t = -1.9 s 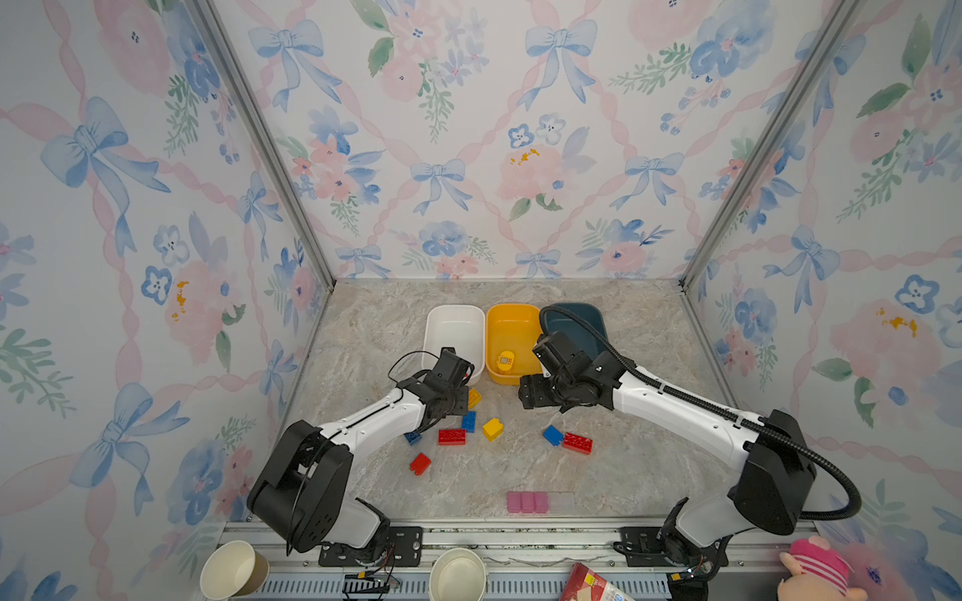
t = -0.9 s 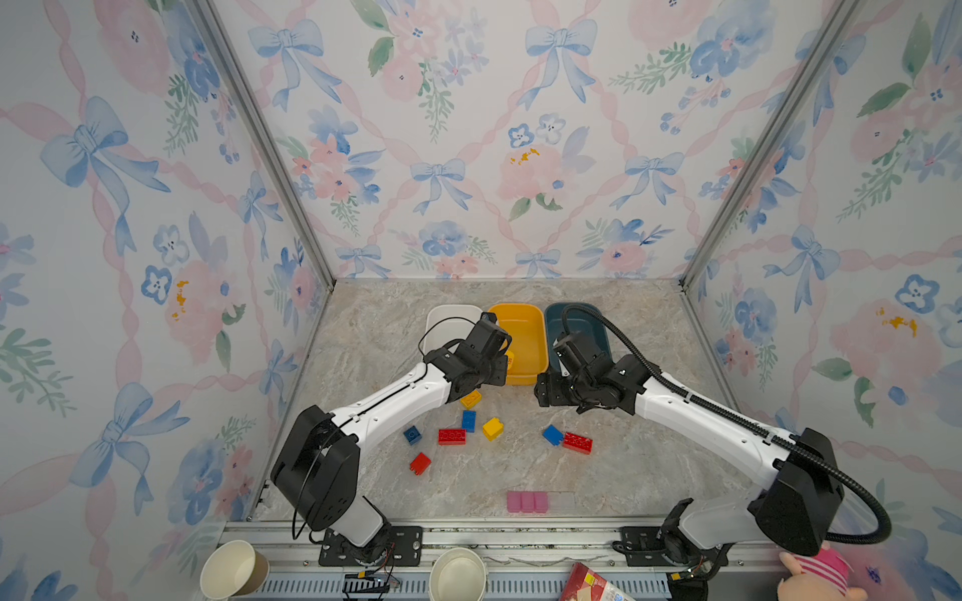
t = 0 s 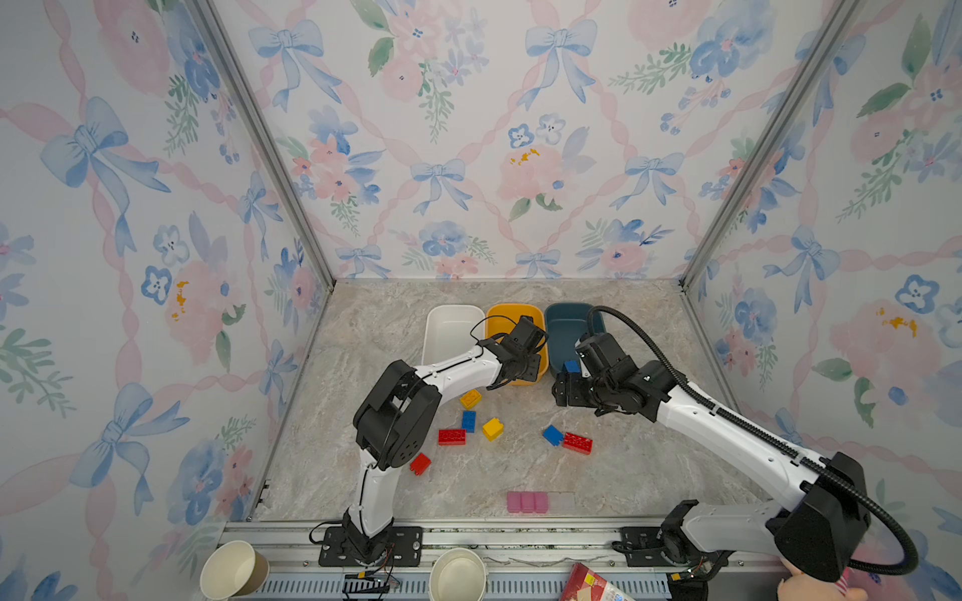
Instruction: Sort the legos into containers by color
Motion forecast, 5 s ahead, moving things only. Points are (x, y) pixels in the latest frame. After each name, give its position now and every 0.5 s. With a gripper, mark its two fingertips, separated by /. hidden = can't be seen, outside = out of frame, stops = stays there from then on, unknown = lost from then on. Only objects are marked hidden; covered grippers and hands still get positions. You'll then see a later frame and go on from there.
robot's left gripper: (520, 365)/(531, 367) (518, 362)/(537, 365) (510, 357)/(535, 361) (489, 368)/(522, 371) (474, 371)/(509, 372) (472, 369)/(507, 370) (471, 369)/(506, 370) (454, 376)/(490, 375) (435, 383)/(470, 379) (429, 390)/(464, 385) (429, 390)/(464, 385)
robot's right gripper: (553, 390)/(587, 392) (555, 392)/(588, 394) (559, 409)/(595, 413) (567, 433)/(607, 441) (564, 439)/(602, 445) (564, 439)/(597, 445) (566, 439)/(592, 444) (550, 421)/(576, 425) (504, 390)/(529, 391) (466, 359)/(490, 359) (451, 351)/(473, 351)

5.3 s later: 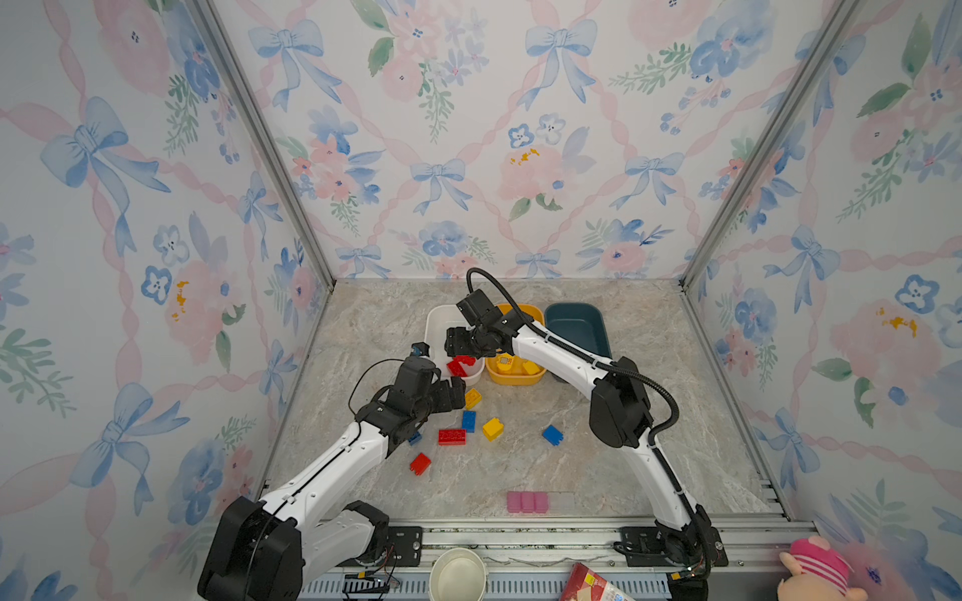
robot's left gripper: (429, 390)/(464, 385) (430, 390)/(465, 385) (429, 397)/(464, 392) (433, 419)/(470, 416) (431, 438)/(468, 437) (435, 437)/(469, 438) (441, 438)/(465, 439) (442, 429)/(467, 430) (437, 379)/(462, 378) (434, 358)/(457, 357) (437, 355)/(459, 355)
robot's right gripper: (446, 346)/(472, 347) (445, 346)/(473, 346) (458, 357)/(488, 356) (478, 385)/(512, 382) (492, 393)/(528, 391) (494, 393)/(531, 391) (498, 395)/(534, 394) (500, 391)/(536, 390) (504, 392)/(541, 391) stops

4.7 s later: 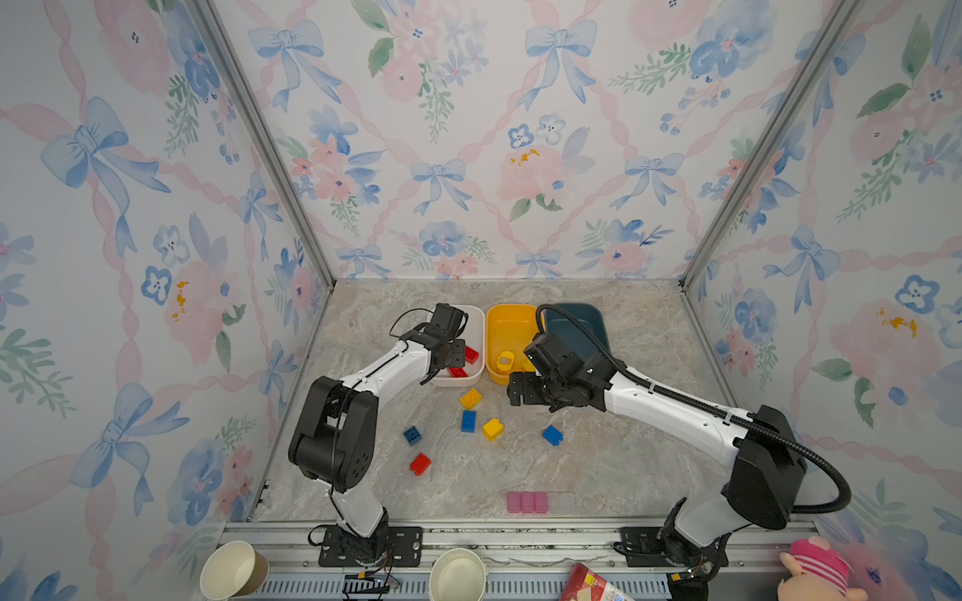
robot's left gripper: (435, 355)/(458, 354) (436, 355)/(460, 355) (434, 353)/(462, 352) (428, 361)/(461, 359) (423, 378)/(456, 373) (415, 385)/(448, 378) (415, 384)/(448, 377) (415, 385)/(448, 378) (417, 388)/(450, 381) (423, 389)/(457, 382) (430, 393)/(464, 388)
robot's right gripper: (509, 391)/(545, 391) (511, 391)/(548, 392) (511, 391)/(548, 392) (506, 410)/(542, 404) (480, 434)/(512, 417) (480, 439)/(507, 422) (483, 438)/(502, 426) (485, 435)/(500, 426) (501, 392)/(516, 386) (517, 349)/(533, 346) (517, 346)/(535, 344)

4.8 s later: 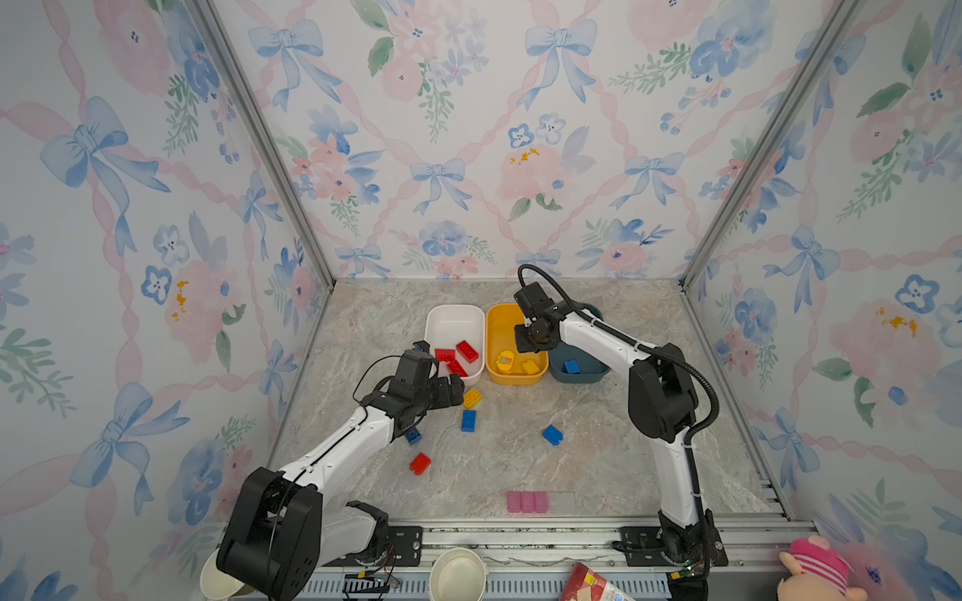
bright blue brick: (553, 436) (553, 436) (553, 436) (553, 436) (553, 436) (553, 436) hidden hidden hidden hidden (583, 361)
robot's right gripper: (519, 345)/(534, 343) (516, 346)/(536, 344) (516, 348)/(540, 345) (531, 388)/(557, 381) (537, 431)/(561, 418) (539, 442)/(561, 428) (544, 441)/(557, 433) (546, 435)/(557, 429) (565, 382)/(577, 380) (580, 351)/(592, 351) (576, 353)/(594, 352)

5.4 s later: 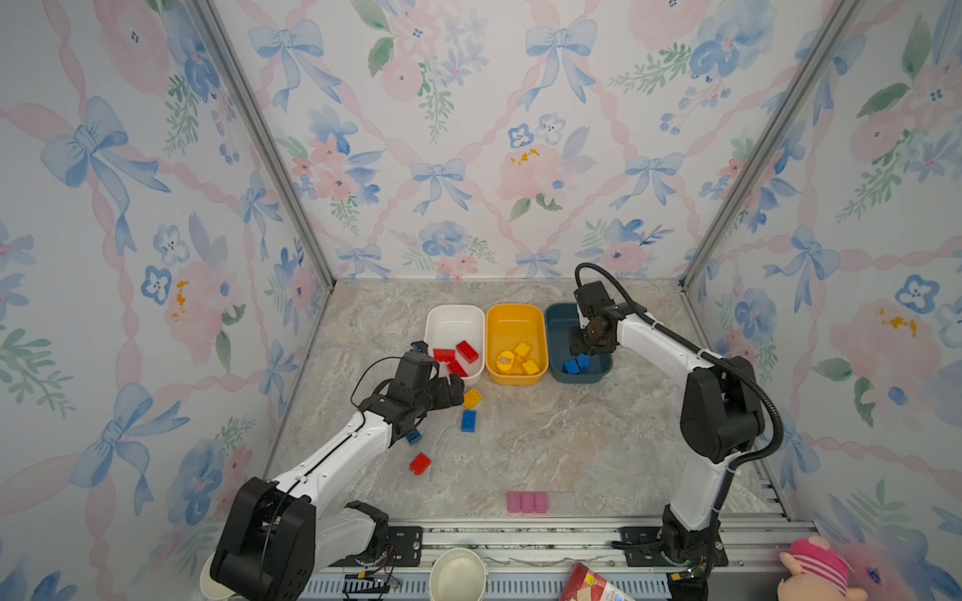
robot's left gripper: (428, 391)/(463, 385) (409, 408)/(441, 399) (403, 425)/(431, 415) (403, 436)/(429, 427) (408, 441)/(425, 433) (421, 436)/(433, 432) (474, 399)/(485, 397) (536, 367)/(548, 368) (568, 355)/(580, 356) (570, 359)/(589, 362) (562, 359)/(586, 363)
robot's right gripper: (571, 348)/(592, 346) (565, 366)/(596, 364) (563, 381)/(599, 378) (563, 385)/(599, 381) (563, 385)/(600, 382) (568, 395)/(606, 393) (582, 418)/(621, 421) (586, 418)/(624, 425) stops

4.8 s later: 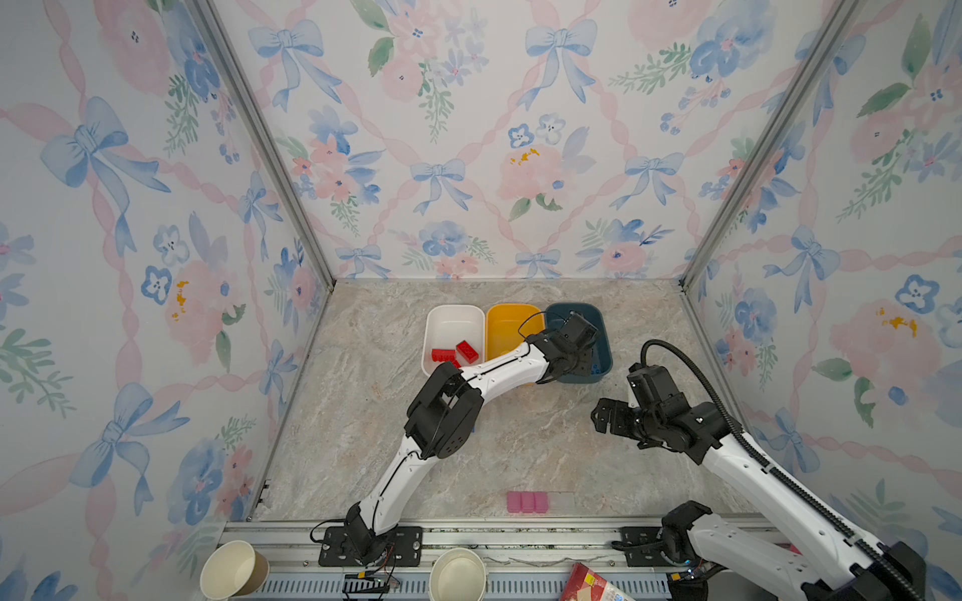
robot's left gripper: (568, 359)/(590, 362) (547, 357)/(575, 361) (499, 384)/(530, 386) (442, 415)/(478, 407) (415, 448)/(451, 429) (406, 472)/(437, 448) (406, 478)/(434, 456) (409, 478)/(431, 460) (413, 474)/(428, 462) (422, 448)/(435, 437) (434, 376)/(449, 369)

